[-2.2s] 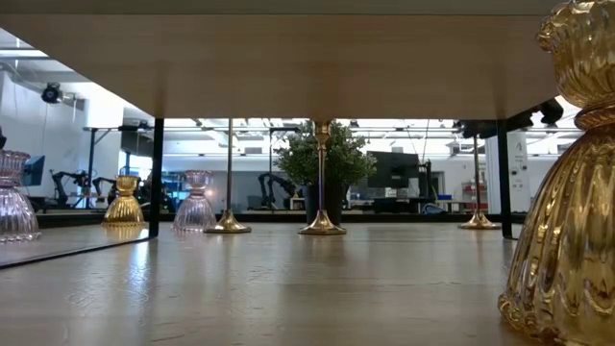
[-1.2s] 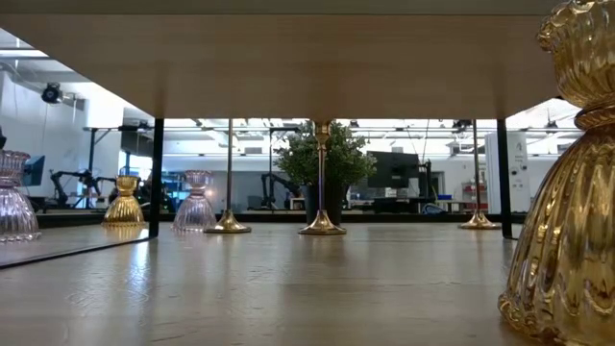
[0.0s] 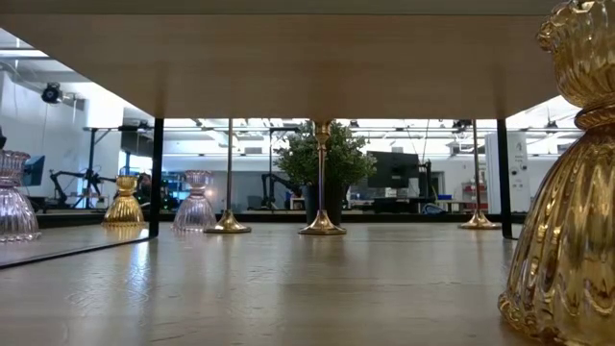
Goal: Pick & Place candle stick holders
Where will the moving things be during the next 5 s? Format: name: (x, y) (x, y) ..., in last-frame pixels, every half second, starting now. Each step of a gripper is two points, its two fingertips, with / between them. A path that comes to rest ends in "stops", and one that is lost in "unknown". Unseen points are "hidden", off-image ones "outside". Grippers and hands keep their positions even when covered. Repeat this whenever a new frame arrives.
wooden shelf with black metal legs: (327, 82) (327, 81) (328, 81) (328, 81) (328, 81) (318, 80) (294, 79) (280, 79) stops

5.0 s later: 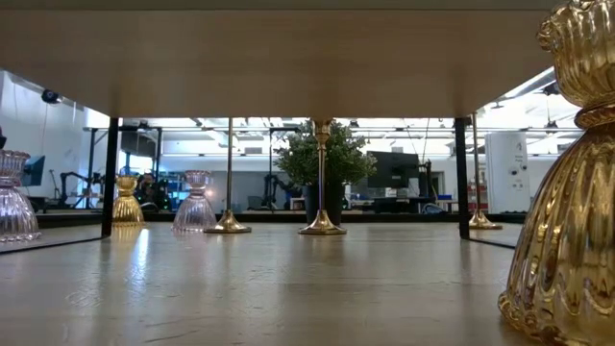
wooden shelf with black metal legs: (280, 79) (280, 79) (293, 79) (306, 79) (308, 79) (315, 79) stops

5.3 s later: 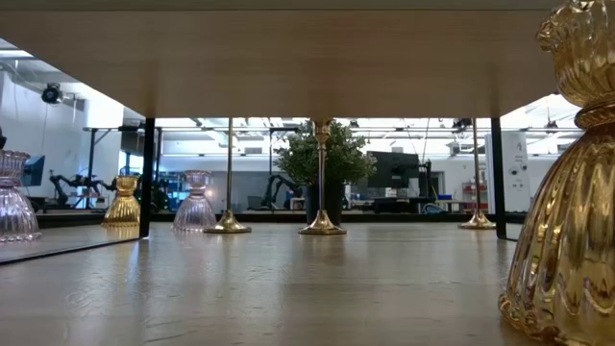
amber glass candle holder: (573, 187) (573, 187) (573, 187) (573, 187) (573, 187) (573, 187) (583, 187) (592, 187) hidden hidden hidden

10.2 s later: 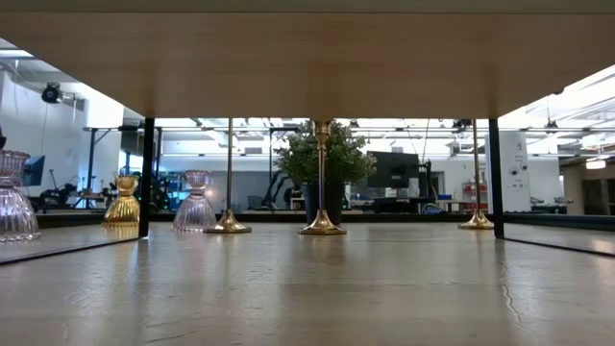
left gripper: outside outside outside outside outside outside outside (195, 127)/(200, 126) (194, 149)/(200, 148) (189, 164)/(197, 163) (185, 173)/(195, 172)
right gripper: outside outside (486, 157)/(488, 153) (486, 157)/(488, 153) (486, 157)/(488, 153) (486, 157)/(488, 153) (486, 157)/(488, 153) (482, 156)/(484, 152) (478, 149)/(480, 145) stops

